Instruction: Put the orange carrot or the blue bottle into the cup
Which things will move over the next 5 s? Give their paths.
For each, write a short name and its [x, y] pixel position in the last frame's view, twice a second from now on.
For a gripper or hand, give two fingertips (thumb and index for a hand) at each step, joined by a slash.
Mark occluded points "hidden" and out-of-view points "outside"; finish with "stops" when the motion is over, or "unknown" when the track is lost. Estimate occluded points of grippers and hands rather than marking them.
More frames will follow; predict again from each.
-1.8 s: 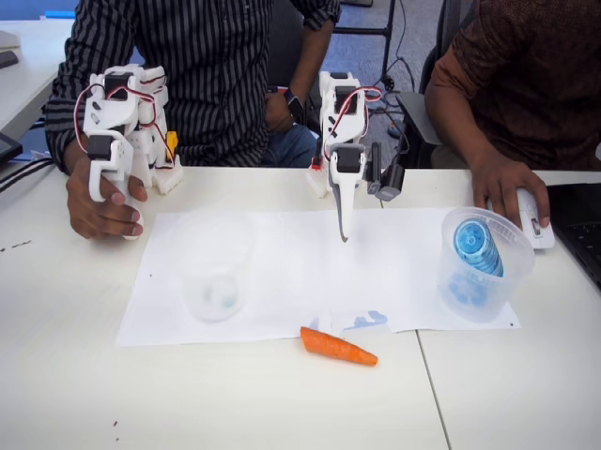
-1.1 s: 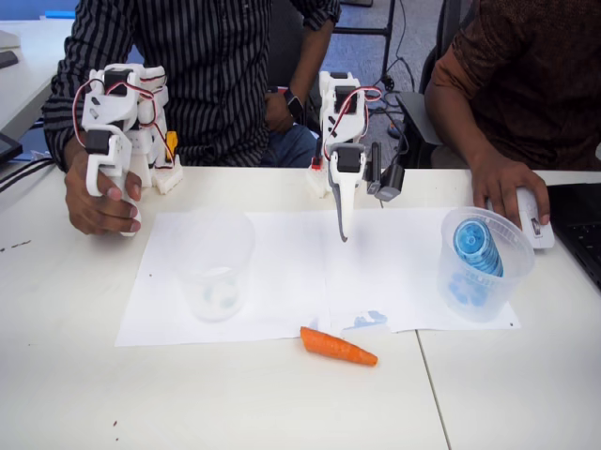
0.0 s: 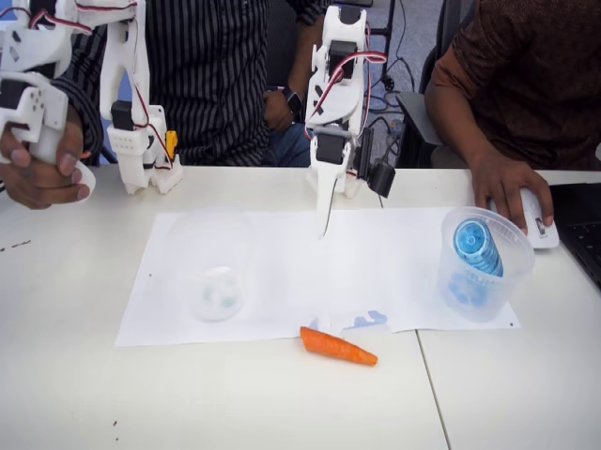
orange carrot: [338, 347] [338, 347] [338, 347] [338, 347] [338, 347] [338, 347] [338, 347] [338, 345] [337, 343] [342, 303] [304, 220]
robot gripper: [320, 237]/[323, 235] [316, 276]/[319, 269] [312, 313]/[317, 297] [310, 342]/[317, 313] [309, 355]/[315, 325] [307, 366]/[315, 330] [307, 368]/[315, 331] [309, 358]/[315, 331] [309, 352]/[315, 329] [312, 310]/[317, 289] [268, 217]/[281, 201]
hand on the left: [66, 172]/[25, 163] [54, 208]/[11, 213] [48, 239]/[2, 256] [49, 260]/[4, 282] [49, 274]/[5, 300] [55, 284]/[15, 312] [56, 287]/[24, 310] [56, 285]/[39, 297] [43, 244]/[29, 248] [23, 163]/[8, 158] [5, 89]/[1, 80]
hand on the right: [483, 210]/[506, 221] [482, 210]/[505, 221] [482, 210]/[505, 220] [483, 210]/[506, 221] [483, 210]/[507, 221] [483, 210]/[509, 222] [484, 210]/[508, 222] [481, 209]/[504, 219] [478, 208]/[497, 217] stops

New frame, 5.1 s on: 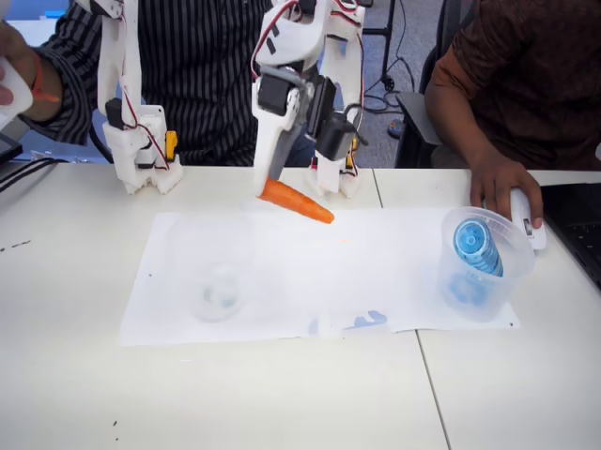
orange carrot: [295, 202] [229, 122] [214, 159] [204, 192] [214, 207] [217, 211] [212, 282] stops
robot gripper: [257, 196]/[272, 182] [202, 107]/[224, 108] [189, 145]/[210, 147] [180, 178]/[200, 181] [187, 194]/[206, 195] [189, 198]/[208, 198] [181, 196]/[207, 200] [181, 196]/[207, 200] [195, 198]/[207, 200] [234, 187]/[243, 187] [317, 120]/[321, 122]
hand on the left: [2, 75]/[0, 66] outside outside outside outside outside outside outside outside [4, 71]/[0, 54] [82, 30]/[56, 12]

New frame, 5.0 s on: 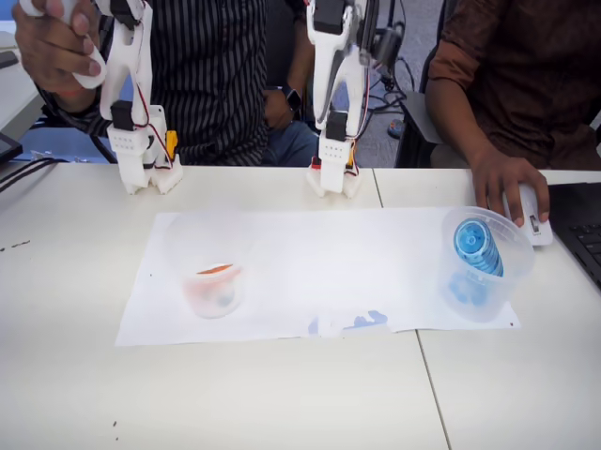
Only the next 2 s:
robot gripper: [317, 120]/[321, 122] [331, 153]/[332, 157] [342, 184]/[341, 188] [345, 209]/[344, 213] [349, 234]/[348, 238]
hand on the left: [82, 30]/[56, 12] [102, 92]/[85, 75] [121, 141]/[107, 127] [135, 169]/[118, 163] [150, 198]/[129, 199]
hand with smartwatch: [265, 93]/[265, 120] [265, 93]/[265, 120] [236, 84]/[236, 111] [163, 62]/[166, 87] [90, 39]/[95, 64]

